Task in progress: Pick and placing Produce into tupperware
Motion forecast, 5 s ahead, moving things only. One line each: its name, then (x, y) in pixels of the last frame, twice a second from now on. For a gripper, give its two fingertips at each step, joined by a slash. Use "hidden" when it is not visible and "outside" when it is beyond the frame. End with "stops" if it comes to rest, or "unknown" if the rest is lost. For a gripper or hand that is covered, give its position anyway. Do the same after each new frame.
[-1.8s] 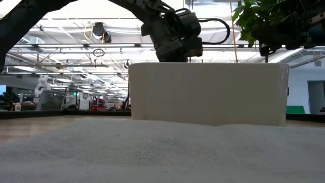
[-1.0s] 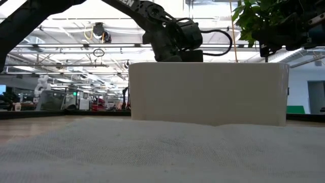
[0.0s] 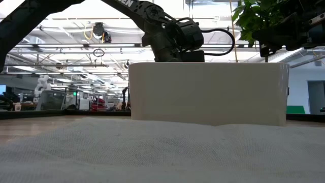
red toy fruit: hidden hidden hidden hidden hidden hidden (193, 59) (187, 62) hidden hidden hidden
robot's left gripper: (192, 111)/(188, 110) (192, 110)/(189, 109) (192, 110)/(189, 110) (192, 101)/(189, 101) (198, 79)/(195, 77) (196, 80)/(192, 77) (198, 57)/(193, 51) (196, 56)/(187, 48) (189, 76)/(175, 73) (195, 77)/(178, 75) (191, 85)/(173, 83)

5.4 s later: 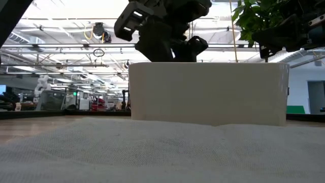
robot's left gripper: (195, 82)/(177, 79) (191, 96)/(175, 94) (189, 104)/(172, 104) (190, 104)/(172, 104) (191, 104)/(170, 104) (191, 97)/(170, 96) (187, 83)/(168, 81) (186, 63)/(183, 62) (181, 38)/(181, 38) (158, 7)/(158, 7) (145, 22)/(145, 22)

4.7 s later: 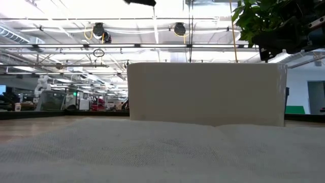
robot's left gripper: (155, 5)/(155, 5) (141, 17)/(141, 17) (114, 14)/(114, 14) (113, 27)/(113, 27) (106, 27)/(106, 27) (97, 33)/(97, 33) (97, 40)/(97, 40) stops
robot's right gripper: (251, 46)/(251, 46) (251, 43)/(251, 43) (251, 41)/(251, 41) (251, 39)/(251, 39) (250, 37)/(250, 37) (252, 34)/(252, 34) (252, 34)/(252, 34) (252, 34)/(252, 34) (252, 35)/(252, 35) (247, 31)/(247, 31) (222, 8)/(222, 8)

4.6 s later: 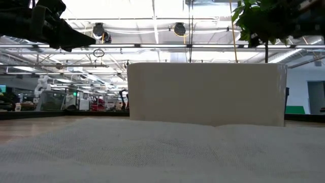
robot's left gripper: (96, 41)/(96, 41) (96, 42)/(96, 41) (96, 42)/(96, 42) (96, 42)/(96, 42) (95, 48)/(95, 47) (95, 49)/(94, 49) (95, 49)/(94, 49) (94, 51)/(94, 51) (93, 54)/(93, 53) stops
robot's right gripper: (241, 27)/(241, 27) (216, 4)/(216, 4) (204, 0)/(204, 0) (196, 24)/(196, 24) (198, 58)/(198, 58) (202, 64)/(201, 65) (206, 62)/(199, 69) (210, 66)/(200, 71) (220, 84)/(204, 84) (224, 94)/(205, 94) (225, 99)/(205, 98)

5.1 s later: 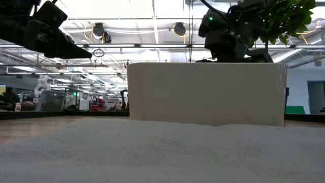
robot's right gripper: (224, 100)/(205, 99) (226, 110)/(207, 109) (228, 124)/(208, 122) (225, 124)/(211, 122) (224, 124)/(211, 123) (225, 124)/(212, 123) (220, 110)/(208, 109) (218, 96)/(207, 96) (217, 92)/(205, 92) (211, 70)/(197, 71) (217, 60)/(200, 62)

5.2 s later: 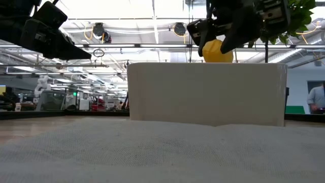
yellow toy produce: (218, 55) (227, 49) (237, 42) (251, 37) (262, 34) (264, 35) (252, 41) (223, 56) (222, 67) (227, 70) (226, 72)
robot's left gripper: (92, 56)/(91, 56) (92, 56)/(91, 56) (92, 56)/(92, 55) (92, 55)/(92, 55) (92, 55)/(92, 55) (92, 55)/(92, 55) (92, 55)/(92, 55) (92, 55)/(92, 55) (93, 53)/(92, 53) (93, 46)/(93, 46) (93, 46)/(93, 46)
robot's right gripper: (218, 58)/(200, 60) (230, 48)/(208, 51) (244, 41)/(218, 45) (254, 37)/(224, 42) (273, 33)/(239, 40) (273, 34)/(240, 42) (246, 35)/(219, 40) (217, 53)/(195, 54) (227, 69)/(204, 69) (238, 75)/(212, 75) (233, 80)/(207, 75)

